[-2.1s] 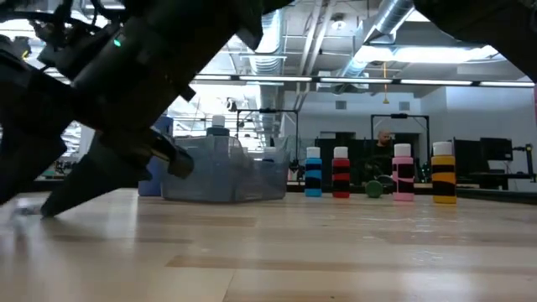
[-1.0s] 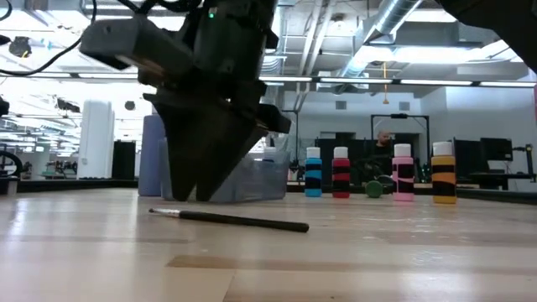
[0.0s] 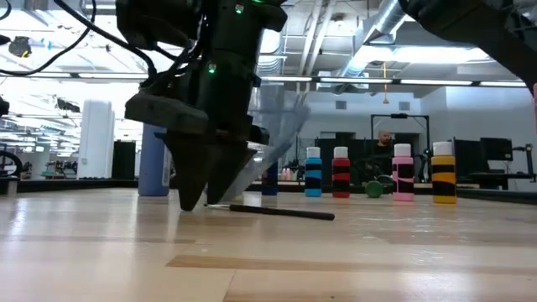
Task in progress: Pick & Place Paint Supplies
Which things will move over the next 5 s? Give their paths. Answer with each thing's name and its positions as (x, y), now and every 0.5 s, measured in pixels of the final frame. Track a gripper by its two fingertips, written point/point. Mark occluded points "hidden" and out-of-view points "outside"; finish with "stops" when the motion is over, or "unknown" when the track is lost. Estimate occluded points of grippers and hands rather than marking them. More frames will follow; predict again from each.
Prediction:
black-handled paintbrush: (270, 211) (283, 205) (299, 202) (305, 202) (305, 202) (305, 202) (305, 202) (305, 202) (304, 202) (303, 202) (308, 203)
translucent gray plastic bin: (243, 144) (305, 148) (317, 148) (317, 148) (317, 148) (317, 148) (317, 148) (317, 149) (316, 149) (314, 151) (322, 150)
robot's right gripper: (196, 218)/(217, 211) (209, 210)/(209, 210) (126, 54)/(126, 54) outside outside outside outside (205, 23)/(222, 30) (273, 112)/(285, 100) (275, 122)/(282, 114) (280, 100)/(280, 100)

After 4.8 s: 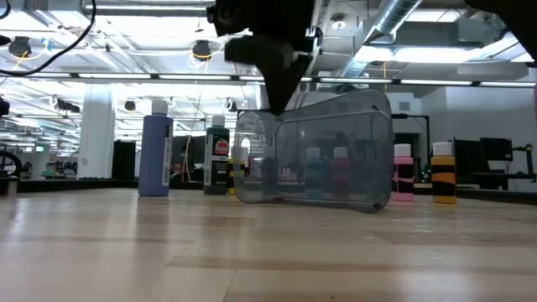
black-handled paintbrush: (303, 202) (315, 204) (315, 204) (317, 203) (317, 203) (317, 203) (319, 201) hidden hidden hidden (268, 202)
translucent gray plastic bin: (315, 151) (332, 148) (332, 148) (330, 148) (329, 148) (329, 148) (327, 140) (295, 116) (225, 119) (244, 142) (263, 164)
robot's right gripper: (276, 116)/(277, 116) (286, 45)/(286, 45) (291, 63)/(294, 66) (282, 108)/(287, 101) (289, 41)/(296, 47) (300, 71)/(305, 72) (325, 115)/(331, 110) (309, 86)/(309, 86) (258, 124)/(258, 124) (256, 140)/(256, 140) (248, 117)/(250, 118)

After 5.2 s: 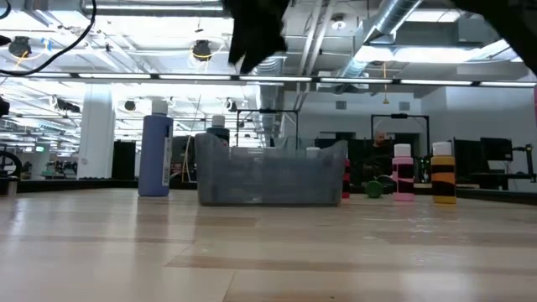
robot's left gripper: outside outside outside outside outside (175, 28)/(175, 28) (101, 82)/(101, 82) (53, 101)/(60, 97) outside/(27, 136) outside/(8, 157) outside/(0, 177)
robot's right gripper: (232, 63)/(242, 71) outside outside outside outside outside outside outside outside stops

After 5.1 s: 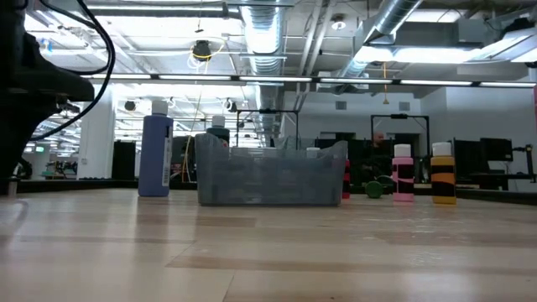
robot's left gripper: outside outside outside (15, 197)/(15, 197) (88, 146)/(88, 146) (140, 16)/(140, 16) outside outside outside outside outside

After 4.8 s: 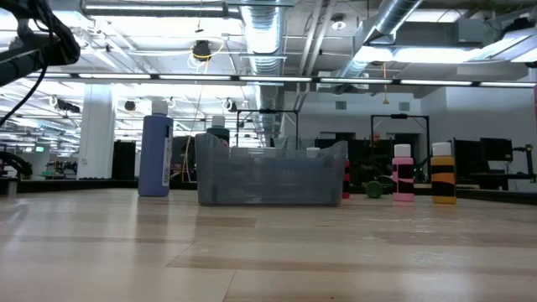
large purple paint bottle: (156, 151) (156, 151) (156, 151) (156, 151) (156, 151) (156, 151) (156, 151) (156, 151) (156, 151) (156, 151) (184, 105)
robot's left gripper: outside outside outside outside outside (176, 11)/outside (169, 73)/(179, 64) (167, 92)/(177, 87) (168, 112)/(179, 109) (168, 118)/(173, 116) (188, 82)/(192, 78)

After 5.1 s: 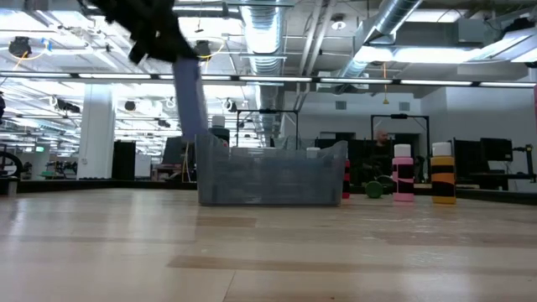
black-handled paintbrush: (268, 202) (268, 202) (268, 202) (268, 202) (262, 202) (258, 202) stops
translucent gray plastic bin: (271, 173) (271, 173) (271, 173) (271, 173) (263, 173) (259, 173) stops
large purple paint bottle: (190, 93) (223, 86) (229, 105) (225, 125) (220, 136) (216, 145) (215, 148) stops
robot's left gripper: (194, 65)/(199, 61) (226, 55)/(230, 50) (236, 70)/(240, 65) (236, 89)/(239, 85) (233, 100)/(237, 97) (231, 105)/(235, 102) (229, 109)/(233, 107) (227, 109)/(235, 106) (214, 60)/(224, 56) (213, 84)/(222, 80) (221, 108)/(228, 105)

